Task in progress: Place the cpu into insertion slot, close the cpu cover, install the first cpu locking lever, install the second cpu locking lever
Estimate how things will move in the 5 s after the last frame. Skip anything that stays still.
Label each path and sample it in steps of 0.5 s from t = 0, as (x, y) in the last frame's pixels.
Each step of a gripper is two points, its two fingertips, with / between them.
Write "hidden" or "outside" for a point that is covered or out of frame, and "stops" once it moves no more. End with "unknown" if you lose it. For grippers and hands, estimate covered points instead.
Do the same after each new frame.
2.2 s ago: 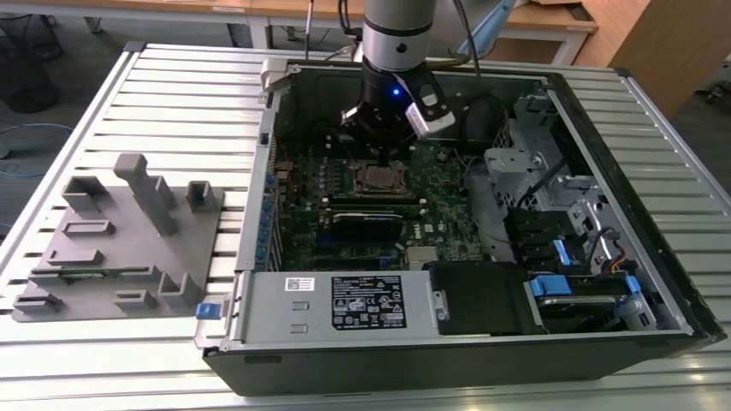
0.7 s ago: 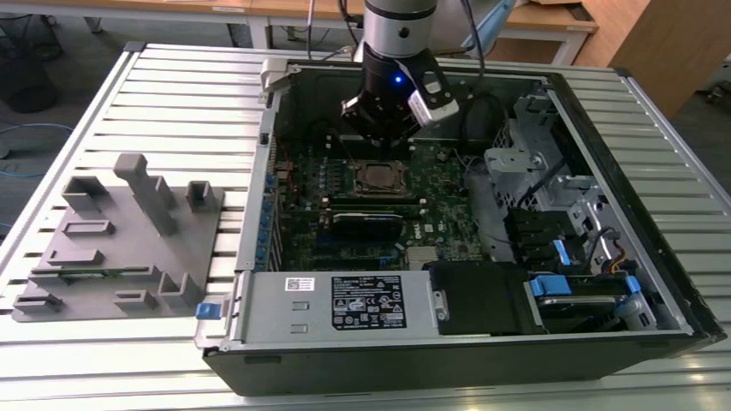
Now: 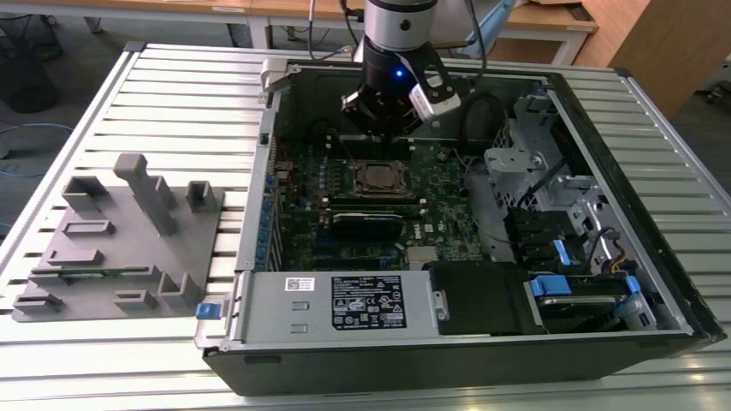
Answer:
gripper: (385, 162)/(385, 162) (385, 162)/(385, 162) (385, 162)/(385, 162) (384, 162)/(384, 162) (376, 162)/(376, 162) (364, 162)/(364, 162) (356, 163)/(356, 163) (349, 164)/(349, 164) (346, 163)/(346, 163) (347, 156)/(346, 156) (347, 154)/(347, 154)

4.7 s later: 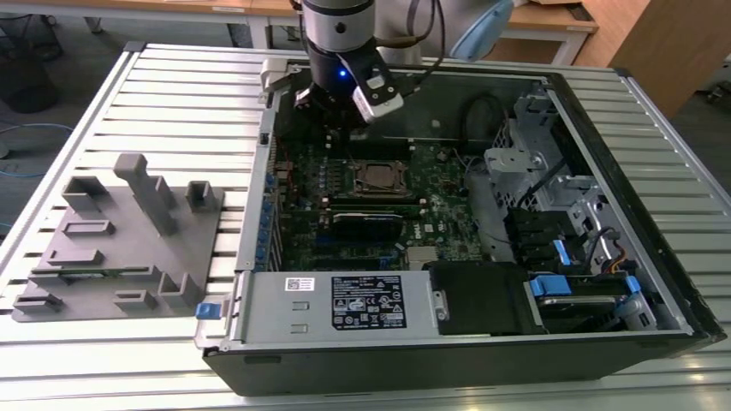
gripper: (347, 154)/(346, 154) (346, 154)/(346, 154) (340, 154)/(340, 154) (340, 153)/(340, 153) (340, 153)/(340, 153) (335, 154)/(335, 154) stops

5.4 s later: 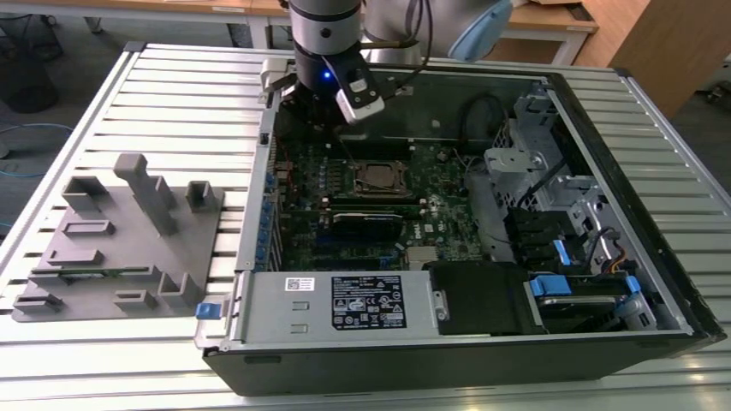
metal cpu locking lever: (344, 145) (345, 145) (346, 145) (349, 144) (352, 143) (356, 143) (361, 144) (366, 147) (371, 150) stops
gripper: (330, 150)/(330, 150) (330, 149)/(330, 149) (333, 150)/(333, 150) (339, 150)/(339, 150) (345, 150)/(345, 150) (351, 150)/(351, 150) (355, 150)/(355, 150) stops

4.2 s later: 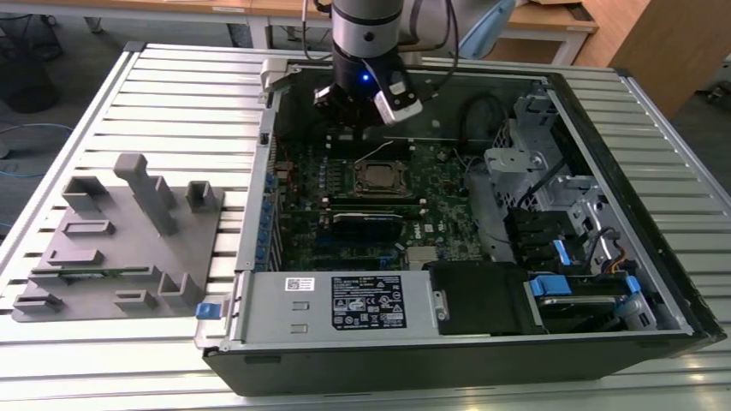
gripper: (358, 150)/(357, 150) (359, 150)/(359, 150) (359, 151)/(359, 151) (362, 152)/(362, 152) (368, 154)/(367, 154) stops

